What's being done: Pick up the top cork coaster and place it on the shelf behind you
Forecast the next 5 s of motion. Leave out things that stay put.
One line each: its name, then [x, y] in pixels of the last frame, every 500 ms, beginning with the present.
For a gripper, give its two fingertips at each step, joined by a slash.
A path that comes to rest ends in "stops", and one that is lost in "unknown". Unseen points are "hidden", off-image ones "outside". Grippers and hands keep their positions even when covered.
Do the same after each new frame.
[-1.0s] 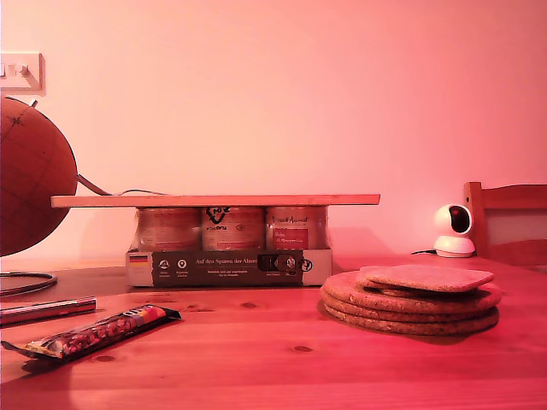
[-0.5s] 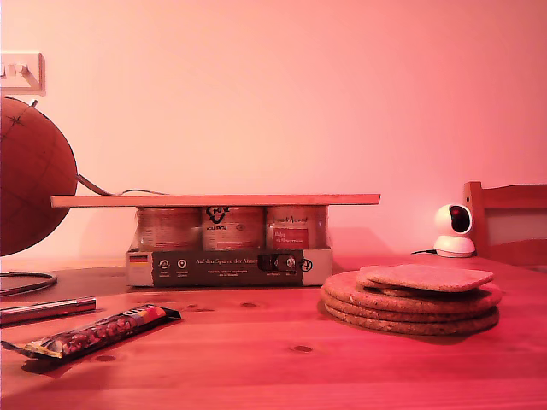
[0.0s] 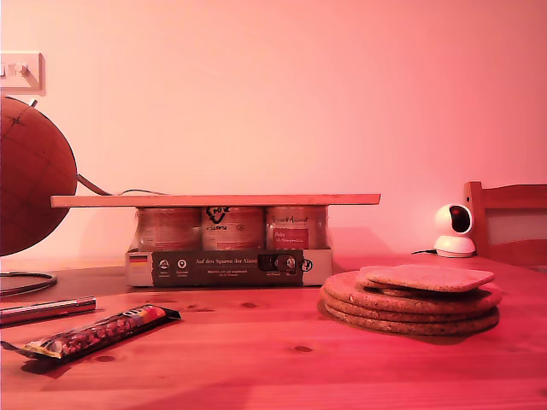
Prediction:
square cork coaster: [430, 278] [430, 278] [430, 278] [430, 278] [425, 272] [417, 262] [409, 231] [380, 117] [324, 34] [304, 58] [295, 106]
black robot gripper: outside outside [473, 255]/[498, 290] [461, 262]/[481, 297] [446, 259]/[461, 287] [437, 248]/[446, 265] [425, 214]/[429, 222] [391, 91]/[395, 97] outside outside outside

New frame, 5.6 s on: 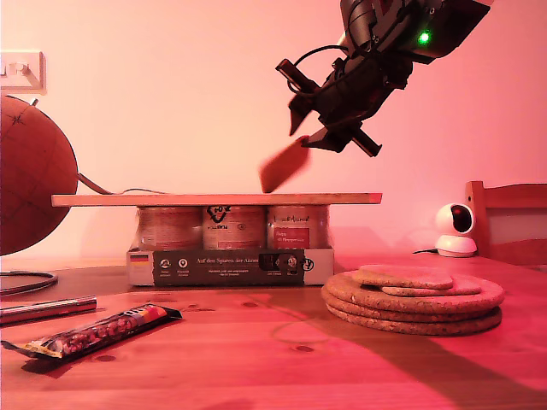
square cork coaster: [285, 165] [286, 174] [287, 184] [288, 191] stops
black robot gripper: [290, 136]/[302, 145] [278, 140]/[292, 151] [266, 144]/[282, 156] [264, 148]/[281, 160] [304, 151]/[312, 155] [348, 110]/[352, 112] [415, 48]/[419, 50] [491, 39]/[495, 42] [520, 73]/[523, 76] outside outside

